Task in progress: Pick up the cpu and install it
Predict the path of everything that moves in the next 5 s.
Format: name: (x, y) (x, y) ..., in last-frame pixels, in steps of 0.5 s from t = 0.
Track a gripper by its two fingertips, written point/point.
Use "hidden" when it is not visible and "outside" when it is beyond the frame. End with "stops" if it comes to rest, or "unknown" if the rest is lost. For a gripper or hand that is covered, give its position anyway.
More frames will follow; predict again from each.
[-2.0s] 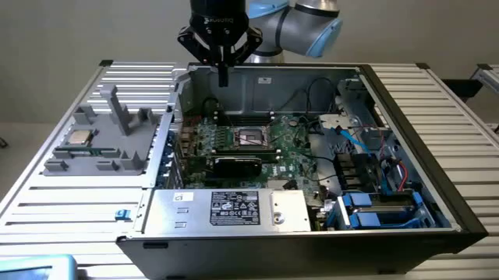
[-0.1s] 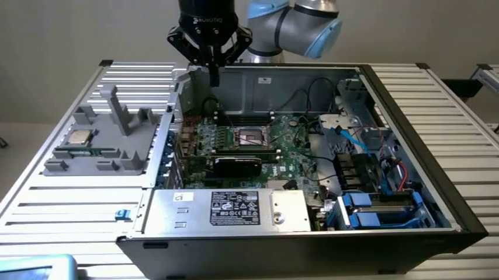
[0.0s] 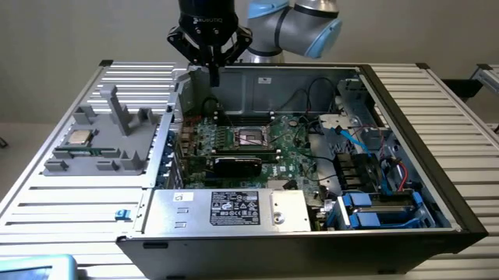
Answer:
gripper: (215, 84)/(214, 84) (202, 84)/(201, 84) (189, 84)/(188, 84) (176, 84)/(175, 84) (162, 84)/(162, 84) (149, 85)/(148, 85) (136, 85)/(135, 85) (123, 85)/(122, 85) (110, 85)/(109, 85) (96, 86)/(95, 86) (87, 84)/(87, 84)

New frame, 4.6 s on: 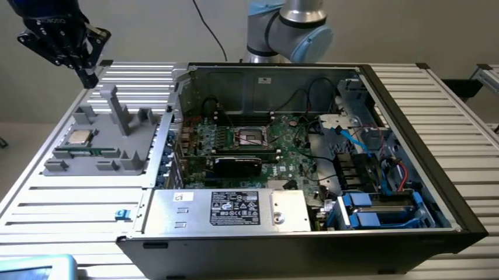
gripper: (93, 86)/(93, 86) (87, 83)/(86, 83) (84, 78)/(84, 78) (75, 76)/(74, 76) (65, 74)/(64, 74) (55, 73)/(54, 73) (45, 72)/(45, 72) (37, 70)/(36, 70) (33, 68)/(33, 67) stops

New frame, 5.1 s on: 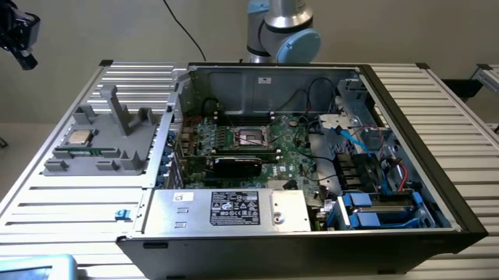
gripper: (31, 67)/(31, 67) (31, 67)/(31, 67) (31, 67)/(31, 67) (36, 67)/(26, 67) (42, 66)/(19, 66) (45, 66)/(15, 65) (48, 69)/(16, 68) (51, 73)/(19, 72) (53, 76)/(22, 76) (56, 79)/(24, 80) (58, 82)/(25, 82)

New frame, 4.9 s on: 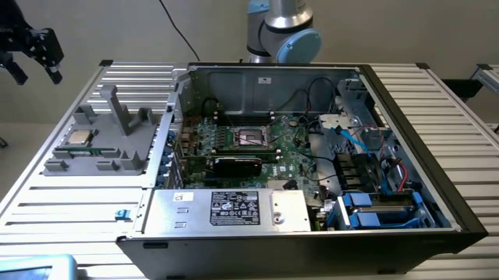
gripper: (57, 81)/(25, 82) (59, 85)/(28, 85) (62, 89)/(30, 89) (64, 92)/(33, 93) (65, 96)/(35, 96) (67, 99)/(37, 100) (69, 103)/(40, 103) (71, 106)/(42, 106) (74, 109)/(45, 110) (76, 112)/(47, 113) (78, 116)/(49, 116)

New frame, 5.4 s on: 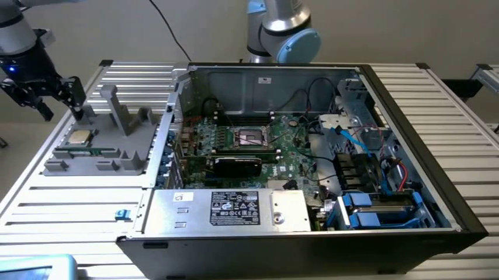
gripper: (79, 118)/(51, 118) (81, 120)/(53, 121) (81, 120)/(53, 121) (81, 121)/(53, 121) (83, 124)/(55, 124) (85, 127)/(58, 127) (87, 129)/(60, 130) (88, 131)/(61, 131) (90, 134)/(63, 134) stops

